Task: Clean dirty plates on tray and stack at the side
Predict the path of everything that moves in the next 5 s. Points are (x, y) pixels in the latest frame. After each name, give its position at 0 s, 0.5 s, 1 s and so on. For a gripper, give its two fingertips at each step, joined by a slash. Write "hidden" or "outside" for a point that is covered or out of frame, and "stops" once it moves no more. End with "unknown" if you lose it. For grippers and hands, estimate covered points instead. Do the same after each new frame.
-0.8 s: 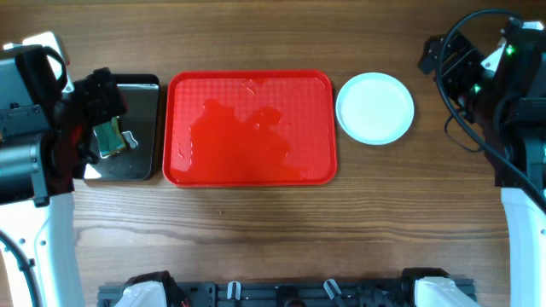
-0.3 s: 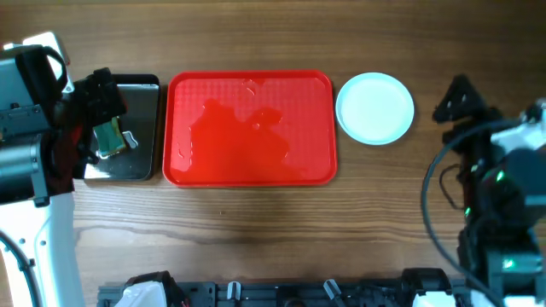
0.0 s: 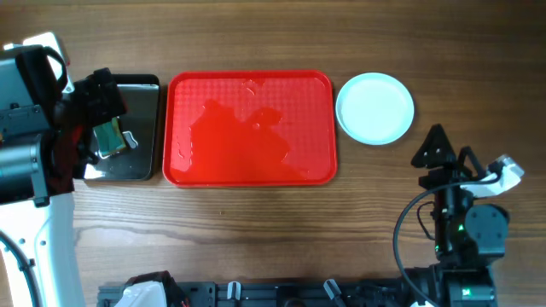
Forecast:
robot's left gripper: (51, 99)/(109, 82) (51, 99)/(109, 82) (51, 99)/(109, 82) (51, 99)/(109, 82) (51, 99)/(109, 82) (52, 122)/(110, 103) (105, 155)/(153, 146) (118, 168)/(163, 160) stops
robot's right gripper: (436, 126)/(465, 146) (426, 143)/(452, 159) (411, 150)/(452, 159) (395, 154)/(442, 155) stops

